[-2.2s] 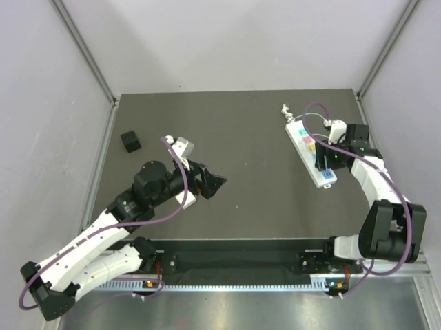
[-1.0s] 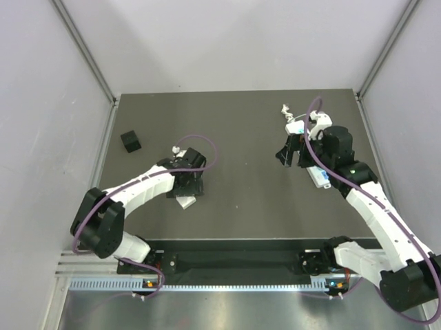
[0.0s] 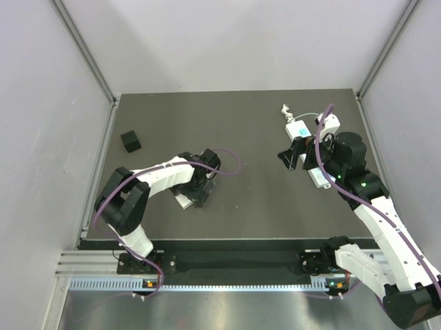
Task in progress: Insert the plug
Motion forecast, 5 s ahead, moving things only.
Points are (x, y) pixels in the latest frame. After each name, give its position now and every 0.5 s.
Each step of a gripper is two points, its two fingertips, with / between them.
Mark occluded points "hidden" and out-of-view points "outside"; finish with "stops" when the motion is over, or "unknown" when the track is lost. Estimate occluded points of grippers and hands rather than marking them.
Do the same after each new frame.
white charger plug: (185, 199) (203, 193) (240, 154) (249, 151) (249, 151) (264, 137) hidden hidden (339, 146) (338, 140) (323, 138)
robot's left gripper: (176, 194)/(194, 205) (196, 192)/(210, 194) (240, 160)/(246, 148) (250, 160)/(251, 146) (250, 161)/(250, 147) (250, 167)/(251, 146) (235, 166)/(245, 153) (211, 166)/(226, 159) (205, 164)/(221, 157) (203, 166)/(218, 159) (201, 167)/(217, 162)
robot's right gripper: (279, 154)/(301, 148) (282, 159)/(303, 153) (257, 156)/(274, 147) (242, 157)/(255, 147) (243, 155)/(249, 151) (261, 142)/(268, 139) (299, 134)/(305, 132) (302, 141)/(308, 140) (319, 146)/(325, 145) (335, 140)/(342, 139) (322, 134)/(327, 130)

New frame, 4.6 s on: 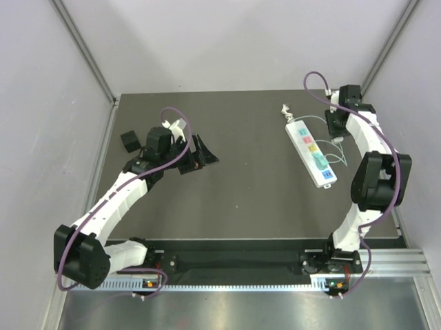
white charger plug: (337, 137) (320, 139) hidden hidden hidden hidden hidden hidden hidden hidden hidden
robot's left gripper: (202, 166)/(218, 160) (201, 168)/(217, 163) (200, 170)/(216, 166) (199, 172)/(216, 168) (199, 172)/(216, 169) (198, 172)/(215, 168) (198, 172)/(215, 169) (198, 172)/(215, 168) (198, 172)/(215, 168) (198, 171)/(215, 168) (204, 173)/(221, 172)
robot's right gripper: (332, 137)/(339, 136) (317, 142)/(321, 137) (308, 151)/(309, 145) (314, 150)/(315, 144) (312, 141)/(313, 135) (305, 144)/(305, 139) (310, 148)/(311, 143) (314, 148)/(315, 143) (319, 150)/(320, 144) stops

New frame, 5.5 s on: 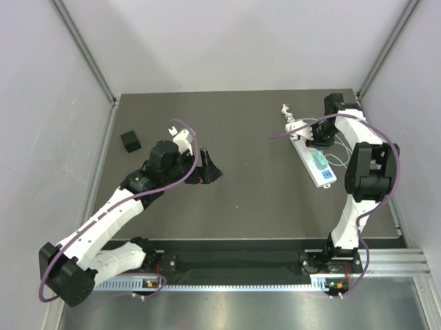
white power strip: (311, 154) (311, 154) (311, 154) (309, 151) (305, 146) (302, 143) (300, 141) (298, 139) (296, 137) stops
mint green plug with cable: (320, 162) (320, 162) (320, 162) (317, 159) (311, 154) (308, 151) (305, 148) (303, 146) (300, 144) stops
robot's left gripper: (204, 173)/(222, 173) (204, 174)/(222, 175) (204, 175)/(222, 176) (204, 175)/(222, 176) (205, 176)/(223, 177) (204, 177)/(223, 177) (204, 178)/(223, 178) (204, 177)/(223, 177) (205, 176)/(224, 177) (197, 168)/(216, 167) (189, 163)/(209, 159)
robot's right gripper: (318, 149)/(317, 143) (317, 149)/(316, 143) (317, 148)/(315, 142) (314, 146)/(312, 140) (309, 142)/(308, 137) (306, 139)/(305, 134) (303, 137)/(302, 132) (302, 136)/(302, 130) (295, 129)/(295, 111) (272, 113)/(287, 94) (265, 140)/(285, 133)

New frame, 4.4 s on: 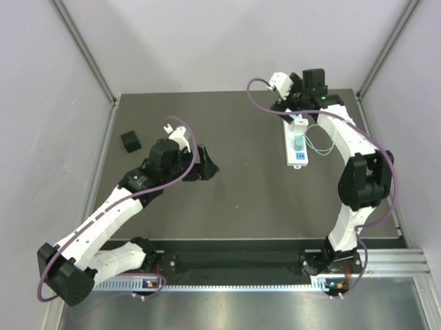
white power strip: (295, 135) (295, 135) (295, 135) (295, 135) (294, 133) (295, 133) (291, 136) (279, 150) (278, 157) stops
white charger plug: (300, 125) hidden (300, 125) hidden hidden hidden hidden hidden (280, 146) stops
mint green plug with cable: (298, 142) (298, 142) hidden hidden hidden hidden hidden hidden (288, 165) stops
robot's left gripper: (198, 169)/(218, 169) (188, 164)/(209, 160) (185, 157)/(205, 151) (176, 138)/(195, 130) (183, 145)/(201, 138) (184, 144)/(202, 137) (184, 144)/(202, 136) (172, 139)/(187, 127) (136, 141)/(148, 122) (116, 142)/(130, 127) (120, 146)/(136, 137)
robot's right gripper: (279, 114)/(291, 94) (262, 133)/(283, 127) (282, 164)/(303, 159) (288, 165)/(310, 163) (289, 163)/(311, 161) (293, 159)/(314, 153) (292, 159)/(306, 152) (283, 181)/(299, 171) (284, 170)/(305, 161) (288, 144)/(313, 141) (285, 145)/(309, 140)

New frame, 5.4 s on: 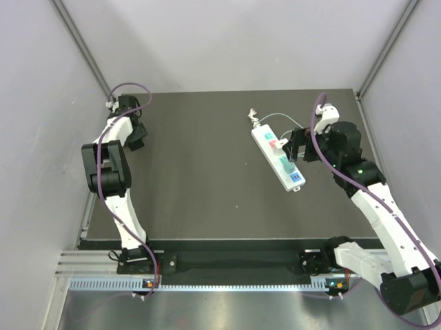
black cube adapter: (134, 141) (188, 136) (218, 150) (225, 146) (239, 130) (254, 130) (259, 123) (263, 121) (268, 119) (267, 119) (265, 121)
robot's left gripper: (127, 145)/(140, 138) (174, 142)/(186, 134) (208, 157)/(218, 149) (220, 157)/(223, 144) (236, 138)/(231, 126) (255, 145)/(250, 132) (259, 136)/(253, 123) (266, 137)/(260, 125) (271, 132)/(263, 119) (271, 129)/(263, 117) (274, 134)/(266, 121)
robot's right gripper: (285, 146)/(308, 141) (280, 150)/(304, 146) (267, 162)/(291, 156) (253, 154)/(276, 154) (252, 131)/(267, 142) (245, 124)/(262, 130) (268, 118)/(283, 131) (267, 121)/(278, 133) (267, 118)/(276, 131) (273, 124)/(276, 128) (276, 121)/(282, 127)

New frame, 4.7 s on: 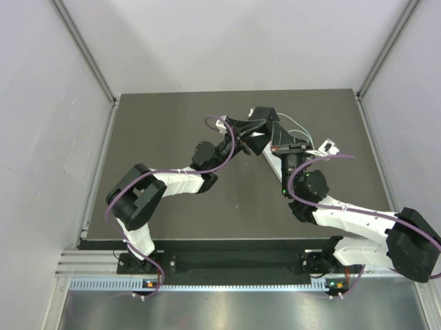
black cube adapter: (265, 120) (267, 124) (270, 128) (270, 128) (268, 130) (268, 114) (273, 116) (275, 125) (274, 129) stops
robot's left gripper: (273, 132)/(266, 120) (276, 139)/(270, 127) (278, 144)/(274, 134) (279, 144)/(275, 135) (278, 145)/(274, 136) (266, 151)/(263, 142) (222, 147)/(238, 143) (192, 155)/(215, 160) (179, 159)/(203, 164) stops
robot's right gripper: (277, 121)/(277, 121) (291, 113)/(297, 124) (277, 121)/(283, 134) (275, 122)/(279, 131) (273, 123)/(277, 131) (271, 112)/(280, 117) (265, 104)/(278, 101) (270, 126)/(281, 120) (268, 129)/(278, 123) stops

